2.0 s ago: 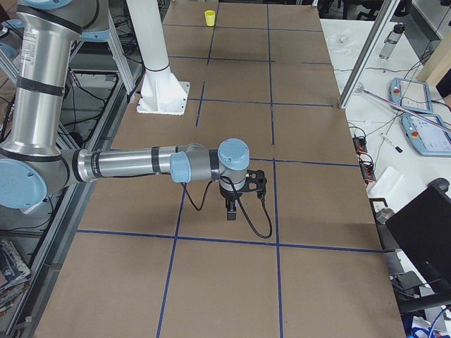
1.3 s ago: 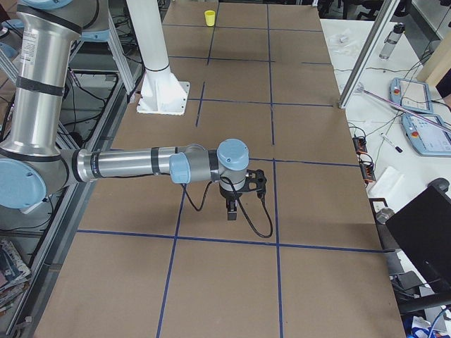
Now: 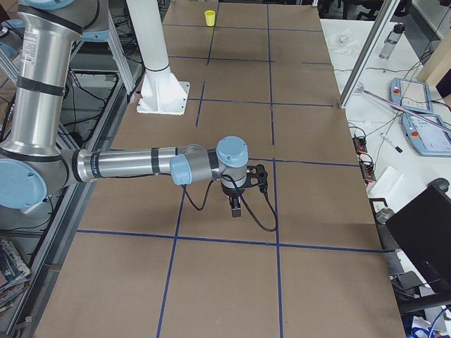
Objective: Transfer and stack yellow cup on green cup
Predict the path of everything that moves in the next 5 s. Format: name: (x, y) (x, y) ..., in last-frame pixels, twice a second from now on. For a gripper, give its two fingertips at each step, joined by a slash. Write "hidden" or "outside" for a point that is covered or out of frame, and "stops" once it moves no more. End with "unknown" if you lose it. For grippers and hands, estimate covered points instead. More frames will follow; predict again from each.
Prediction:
robot's left gripper: outside (240, 4)/(239, 9) (237, 15)/(240, 22) (232, 23)/(239, 30) (225, 22)/(235, 29) (216, 18)/(227, 22) (209, 15)/(221, 16) (204, 16)/(216, 15) (204, 16)/(215, 15) (203, 17)/(214, 16) (201, 19)/(212, 19)

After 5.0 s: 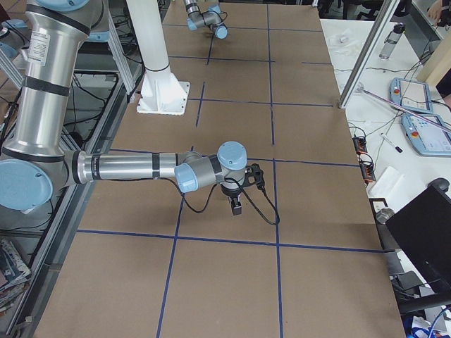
yellow cup: hidden hidden hidden hidden hidden (223, 13) (241, 21) (259, 28) (270, 37) (270, 48) (270, 60)
robot's left gripper: (201, 19)/(212, 19) (200, 19)/(211, 19) (200, 17)/(211, 18) (201, 17)/(209, 16) (208, 14)/(216, 16) (218, 12)/(226, 14) (237, 18)/(244, 21) (257, 26)/(264, 31) (273, 37)/(278, 43) (278, 47)/(280, 55) (271, 61)/(269, 69)
robot's right gripper: (229, 190)/(235, 210) (229, 189)/(235, 210) (229, 189)/(235, 210) (230, 187)/(236, 208) (231, 185)/(238, 205) (232, 184)/(238, 205) (232, 185)/(238, 205) (234, 183)/(241, 203) (244, 172)/(253, 192) (260, 150)/(269, 168) (267, 121)/(276, 138)

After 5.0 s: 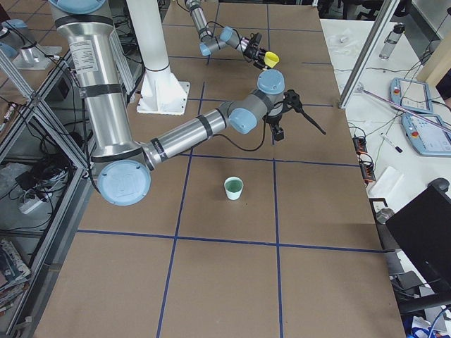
yellow cup: (270, 60) hidden hidden hidden (240, 77) (239, 76) (238, 76) (238, 76) (238, 76) (242, 83) (255, 105)
robot's left gripper: (271, 61)/(269, 69) (265, 69)/(259, 76) (260, 75)/(253, 81) (253, 78)/(244, 85) (246, 80)/(237, 86) (245, 79)/(236, 85) (245, 79)/(236, 84) (245, 78)/(236, 84) stops
robot's right gripper: (267, 121)/(276, 138) (265, 87)/(270, 104) (261, 69)/(262, 85) (254, 68)/(254, 83) (246, 69)/(246, 84) (243, 69)/(243, 84) (241, 71)/(241, 86) (239, 77)/(240, 82) (241, 80)/(241, 81) (242, 80)/(242, 81) (264, 90)/(263, 91)

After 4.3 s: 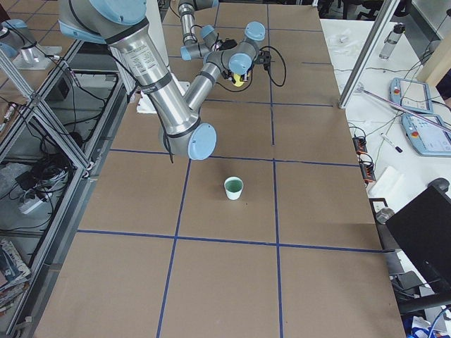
yellow cup: (238, 76) (251, 97) (263, 119) (266, 140) (251, 160) (236, 180) (236, 179) (235, 183) stops
robot's left gripper: (246, 76)/(234, 84) (246, 75)/(234, 83) (246, 75)/(234, 82) (246, 75)/(234, 82) (247, 74)/(235, 82) (256, 69)/(246, 76) (265, 68)/(258, 75) (272, 60)/(267, 68) (280, 41)/(278, 48) (279, 24)/(277, 31) (277, 8)/(274, 16)
robot's right gripper: (241, 80)/(241, 81) (254, 84)/(254, 85) (272, 113)/(272, 113) (265, 149)/(265, 149) (243, 178)/(242, 179) (234, 183)/(233, 184) (233, 183)/(233, 184) (231, 185)/(231, 186) (233, 179)/(232, 189) (243, 168)/(242, 187) (254, 172)/(253, 192)

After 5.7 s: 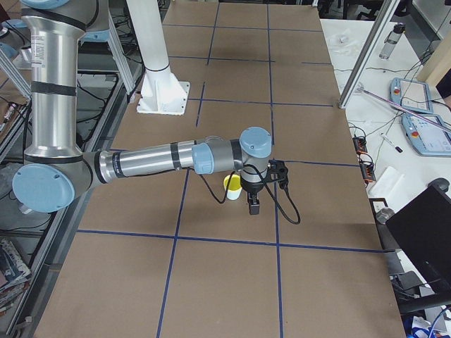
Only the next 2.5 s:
robot's left gripper: outside/(265, 0) outside stops
robot's right gripper: (249, 189)/(252, 211) (247, 189)/(250, 211) (242, 193)/(244, 217) (239, 197)/(241, 221) stops

